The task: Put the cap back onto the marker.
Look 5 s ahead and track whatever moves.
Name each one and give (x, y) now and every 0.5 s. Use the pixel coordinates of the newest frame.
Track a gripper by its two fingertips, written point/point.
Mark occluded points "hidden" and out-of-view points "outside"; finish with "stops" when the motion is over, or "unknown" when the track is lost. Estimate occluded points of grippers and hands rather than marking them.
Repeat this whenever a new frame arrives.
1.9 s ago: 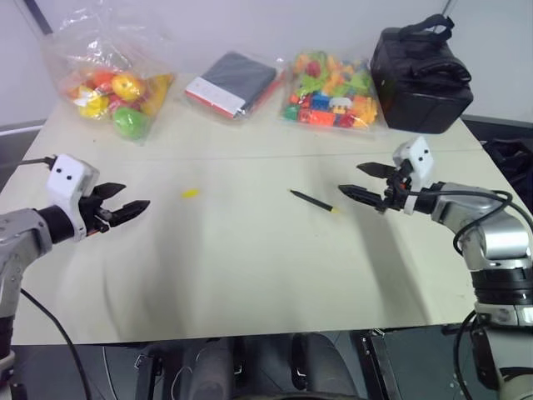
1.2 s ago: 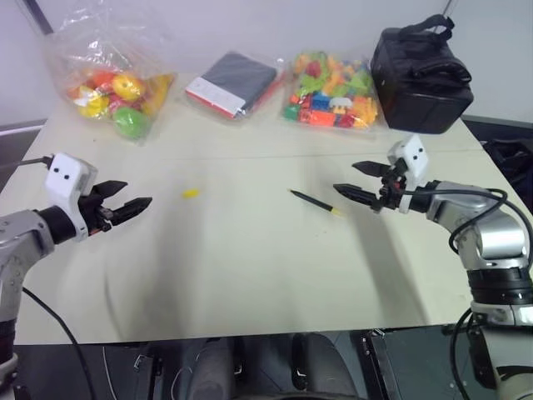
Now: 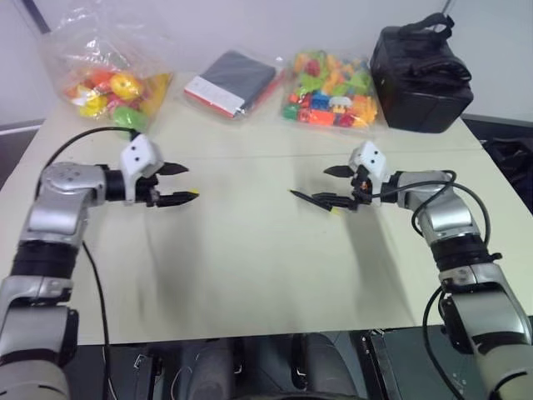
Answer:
black marker with yellow end: (315, 201) (315, 201) (315, 201) (313, 202) (310, 196) (302, 190) (298, 186) (301, 185) (305, 184) (309, 176) (311, 170)
yellow marker cap: (190, 193) (190, 193) (190, 193) (190, 193) (190, 193) (190, 193) (190, 193) (191, 193) (192, 193) (207, 168) (233, 158)
left gripper: (189, 170)/(200, 194) (206, 168)/(215, 194) (222, 167)/(230, 193) (220, 171)/(227, 197) (200, 176)/(209, 200) (188, 178)/(199, 199) (182, 180)/(193, 200) (188, 185)/(196, 198) (195, 191)/(198, 196) (210, 165)/(213, 171) (238, 155)/(240, 163)
right gripper: (323, 172)/(311, 195) (316, 180)/(305, 203) (309, 188)/(299, 211) (304, 195)/(300, 204) (300, 190)/(298, 196) (293, 184)/(291, 191) (288, 180)/(286, 187) (291, 179)/(289, 186) (295, 178)/(292, 185) (299, 171)/(298, 177) (301, 165)/(300, 172)

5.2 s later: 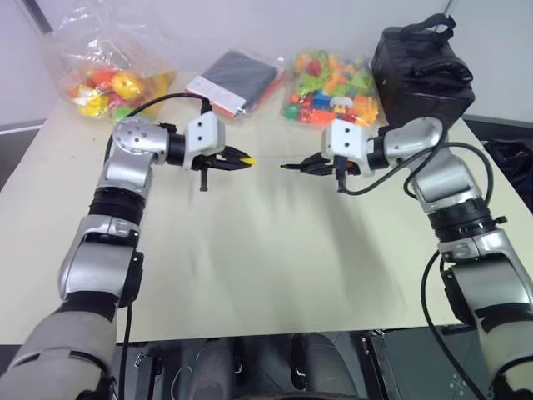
black marker with yellow end: (311, 168) (302, 168) (296, 169) stops
yellow marker cap: (245, 160) (252, 161) (254, 163) (248, 165) (252, 170) (252, 168) (253, 166) (252, 166) (254, 166) (258, 168) (260, 169)
left gripper: (251, 157)/(252, 165) (257, 158)/(259, 166) (257, 160)/(260, 168) (253, 162)/(254, 169) (255, 166)/(258, 174) (256, 164)/(257, 172) (256, 162)/(258, 171) (255, 162)/(257, 171) (258, 163)/(261, 171) (263, 165)/(265, 173) (265, 166)/(266, 174)
right gripper: (301, 163)/(300, 171) (291, 163)/(290, 171) (285, 165)/(285, 172) stops

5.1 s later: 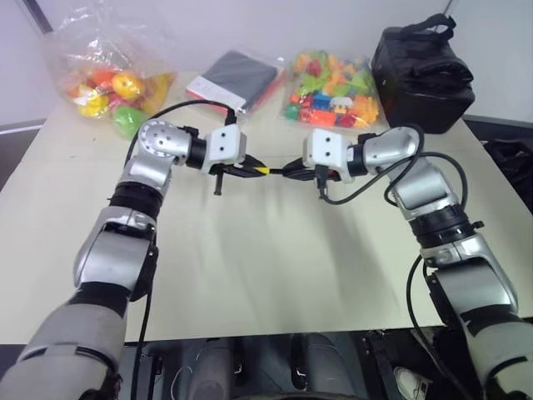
black marker with yellow end: (293, 173) (297, 172) (296, 178) (299, 178) (298, 183) (289, 191) (290, 191) (289, 189) (288, 187) (289, 185) (289, 179)
yellow marker cap: (260, 169) (264, 170) (265, 176) (268, 174) (266, 178) (259, 188) (260, 188) (259, 185) (258, 182) (260, 181) (259, 175)
left gripper: (266, 167)/(266, 174) (269, 167)/(270, 176) (268, 173)/(270, 181) (272, 171)/(273, 179) (272, 176)/(272, 184) (261, 185)/(263, 194) (262, 184)/(264, 193) (262, 182)/(263, 190) (261, 179)/(262, 188) (263, 177)/(264, 186) (271, 177)/(270, 192)
right gripper: (283, 168)/(282, 175) (287, 168)/(286, 176) (286, 174)/(285, 182) (289, 174)/(288, 182) (288, 179)/(287, 186) (280, 187)/(279, 195) (281, 187)/(280, 195) (279, 184)/(278, 192) (277, 182)/(276, 189) (279, 180)/(277, 188) (278, 174)/(277, 182)

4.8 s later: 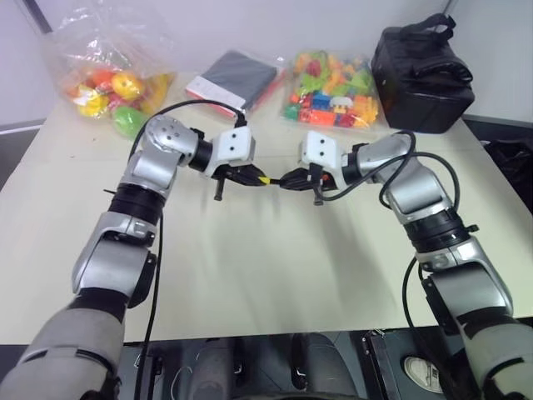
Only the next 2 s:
black marker with yellow end: (291, 183) (286, 173) (316, 176) (346, 178) (373, 180)
yellow marker cap: (261, 179) (254, 170) (290, 169) (326, 167) (358, 165)
left gripper: (266, 176)/(267, 184) (279, 178)/(273, 205) (253, 166)/(256, 186) (226, 153)/(239, 168) (204, 149)/(222, 158)
right gripper: (281, 178)/(280, 187) (274, 168)/(272, 176) (308, 171)/(306, 178) (343, 174)/(339, 180) (371, 175)/(366, 180)

